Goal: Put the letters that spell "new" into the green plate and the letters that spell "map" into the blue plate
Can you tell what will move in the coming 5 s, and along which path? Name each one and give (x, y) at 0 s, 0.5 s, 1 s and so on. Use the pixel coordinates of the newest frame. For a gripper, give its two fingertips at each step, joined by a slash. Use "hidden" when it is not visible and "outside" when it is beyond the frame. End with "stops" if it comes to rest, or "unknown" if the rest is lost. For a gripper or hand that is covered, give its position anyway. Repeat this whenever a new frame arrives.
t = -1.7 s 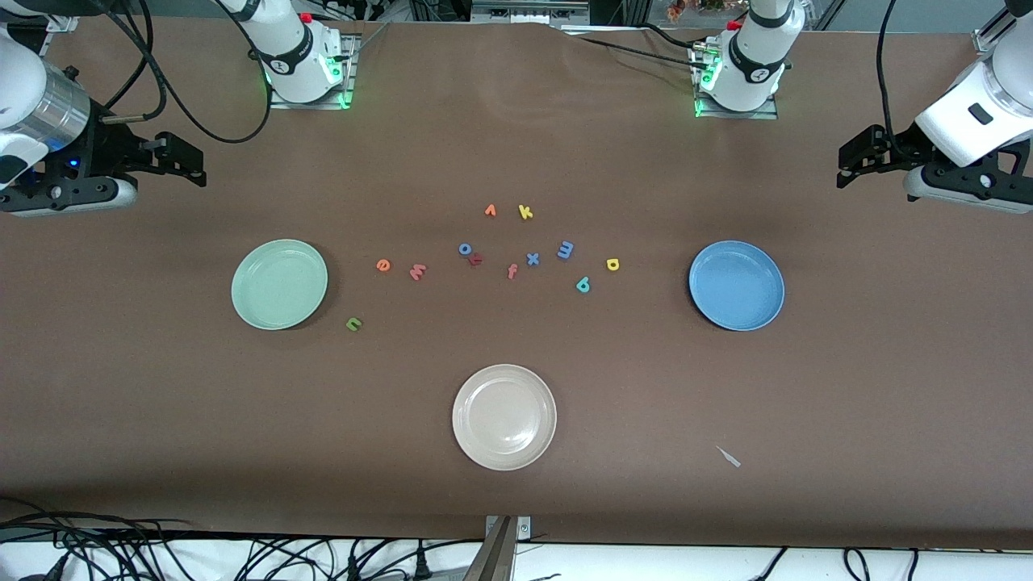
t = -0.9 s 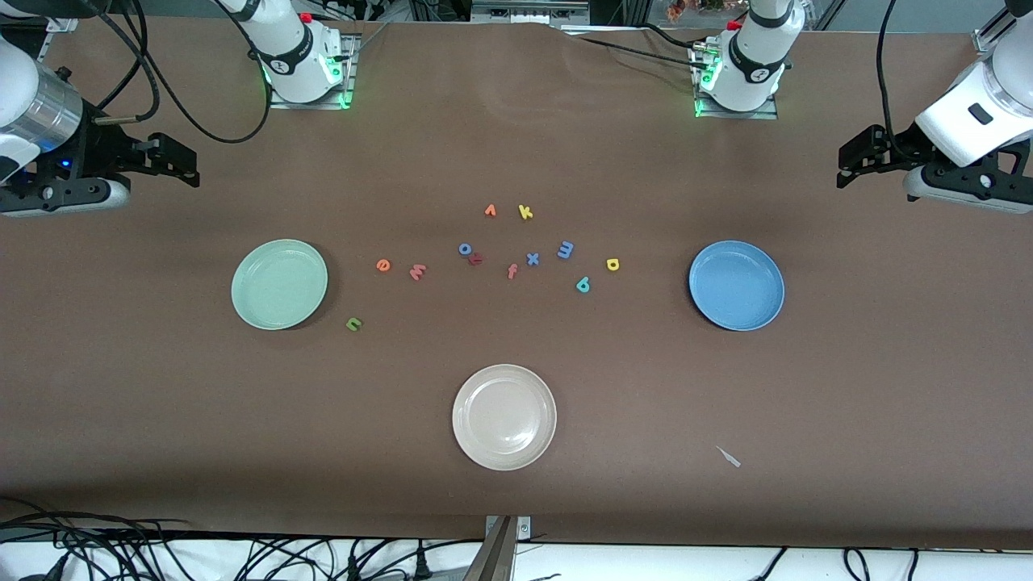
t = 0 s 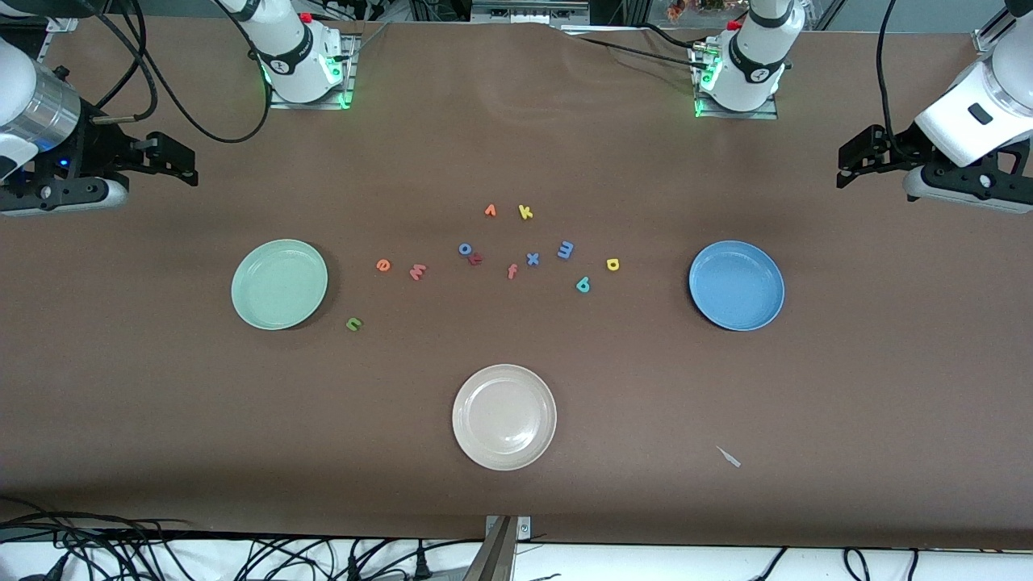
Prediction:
robot's right gripper: (131, 187)/(193, 180) (131, 186)/(193, 180) (129, 185)/(192, 179) (131, 187)/(194, 181) (126, 186)/(190, 180) (127, 187)/(191, 181) (126, 189)/(190, 182) (124, 191)/(188, 184) (123, 192)/(187, 186) (136, 201)/(198, 195) (143, 213)/(205, 207)

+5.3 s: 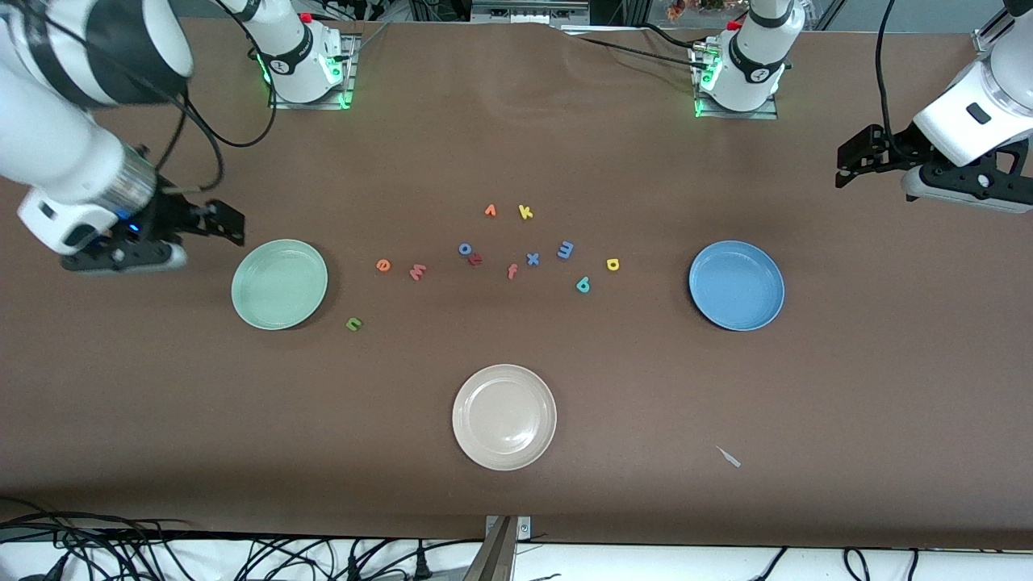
green letter n: (353, 324) (353, 324) hidden hidden hidden hidden hidden hidden hidden hidden (278, 279)
robot's left gripper: (839, 181)/(904, 194) (840, 182)/(905, 194) (785, 205)/(843, 220) (713, 205)/(764, 228) (625, 246)/(671, 261) (552, 242)/(592, 253) (555, 241)/(585, 250) (555, 249)/(571, 254) (581, 246)/(592, 250) (666, 274)/(677, 280) (708, 278)/(724, 286)
robot's right gripper: (185, 247)/(242, 242) (274, 306)/(323, 306) (310, 326)/(353, 330) (335, 322)/(376, 329) (334, 322)/(375, 329) (337, 321)/(371, 327) (346, 326)/(367, 330) (349, 328)/(361, 330) (311, 313)/(324, 314) (257, 287)/(269, 287) (259, 279)/(285, 279)

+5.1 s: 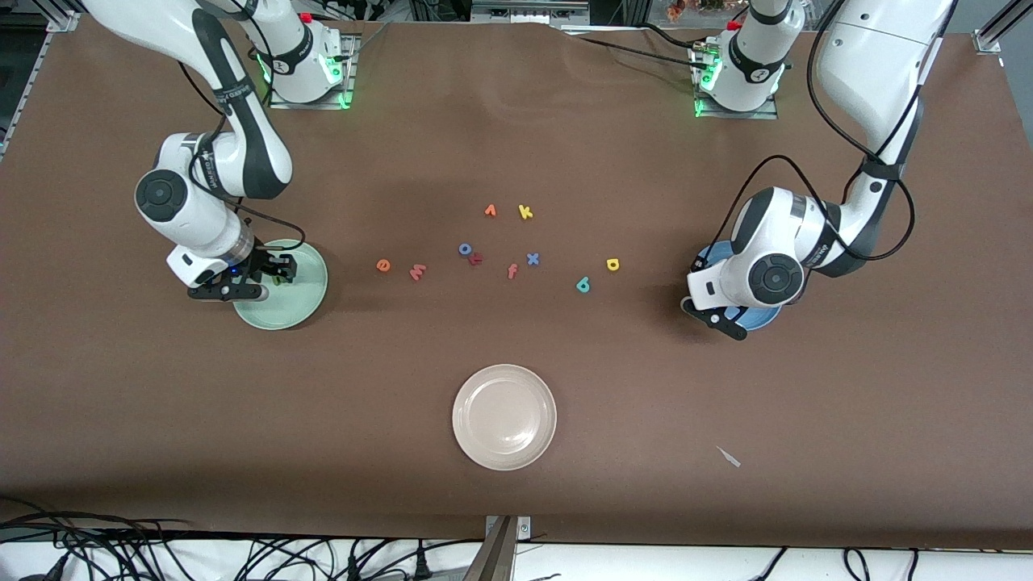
orange letter e: (383, 265) (383, 265) (383, 265) (377, 266) (366, 268) (341, 266) (287, 253) (292, 252) (289, 265) stops
yellow letter a: (612, 263) (612, 263) hidden hidden hidden hidden hidden hidden (741, 287) stops
robot's left gripper: (705, 274)/(725, 285) (634, 260)/(675, 275) (585, 254)/(620, 258) (597, 261)/(623, 264) (603, 261)/(615, 262) (660, 258)/(673, 260) (736, 272)/(752, 278) (681, 262)/(722, 276) (594, 275)/(635, 292) (571, 276)/(605, 297) (573, 273)/(602, 293)
robot's right gripper: (259, 279)/(288, 279) (326, 266)/(356, 270) (364, 262)/(392, 268) (370, 264)/(397, 270) (379, 266)/(391, 269) (324, 268)/(337, 269) (281, 251)/(294, 252) (283, 248)/(301, 250) (278, 251)/(314, 254) (331, 251)/(367, 258) (396, 255)/(430, 266)

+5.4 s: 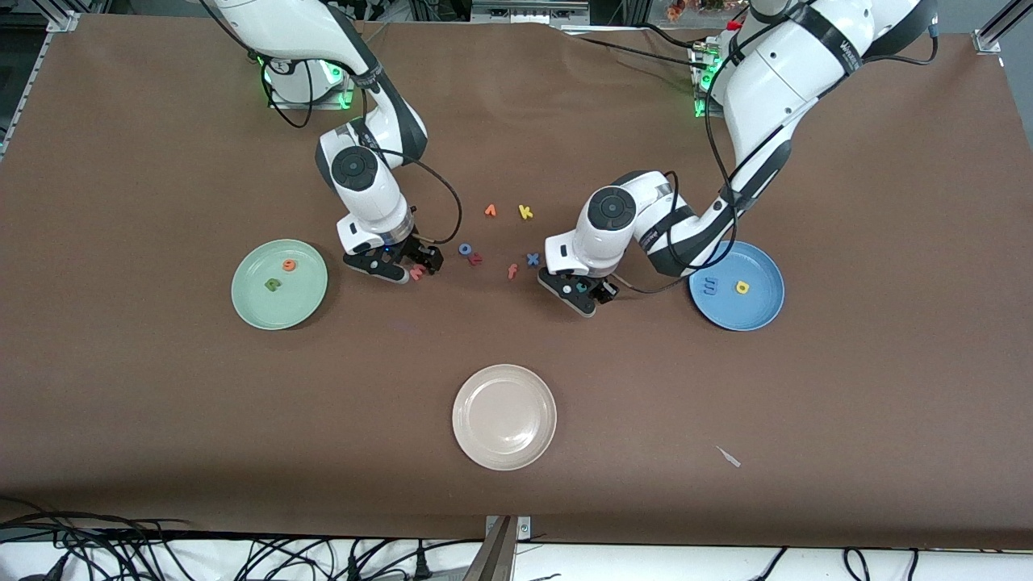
pink letter w: (418, 271) (417, 273) (404, 277) (340, 274) (317, 269) (307, 265) stops
robot's left gripper: (571, 282)/(590, 296) (580, 287)/(590, 294) (632, 292)/(643, 299) (729, 287)/(741, 294) (724, 259)/(737, 268) (716, 264)/(752, 289) (759, 264)/(807, 292) (785, 242)/(844, 269) (840, 229)/(906, 243) (846, 193)/(909, 199) (854, 184)/(919, 188)
robot's right gripper: (400, 261)/(432, 271) (410, 267)/(426, 272) (408, 270)/(419, 273) (333, 268)/(345, 270) (289, 256)/(301, 257) (286, 255)/(305, 257) (273, 258)/(308, 260) (244, 254)/(287, 256) (217, 234)/(267, 233) (149, 226)/(201, 223) (125, 208)/(185, 202)

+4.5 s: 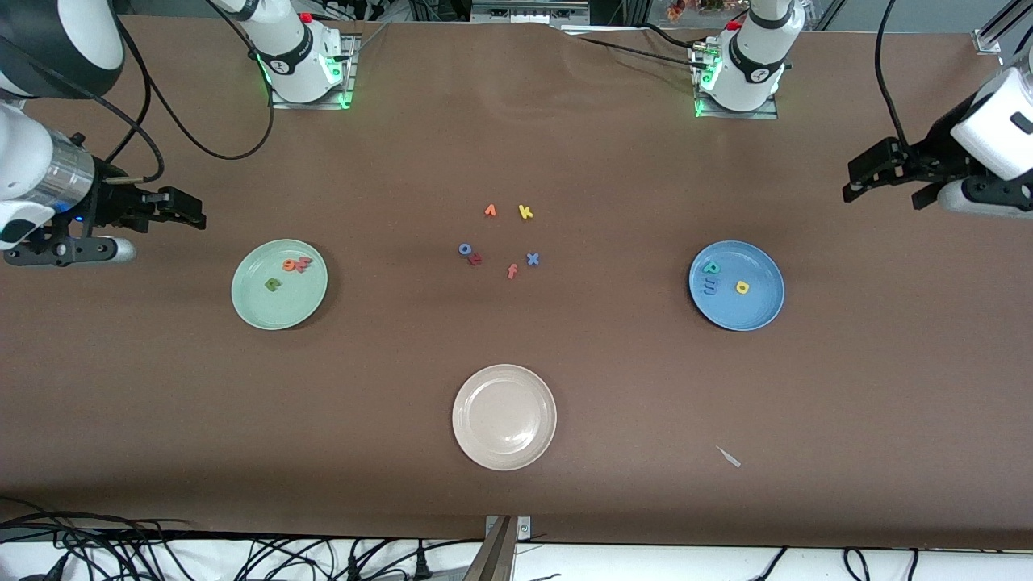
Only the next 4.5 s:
robot's left gripper: (846, 196)/(910, 203) (853, 184)/(918, 188) (851, 184)/(917, 188) (850, 183)/(916, 188) (852, 178)/(917, 182) (853, 177)/(919, 181) (851, 176)/(916, 180) stops
robot's right gripper: (150, 227)/(203, 223) (127, 209)/(186, 203) (96, 198)/(160, 194) (73, 189)/(139, 186) stops

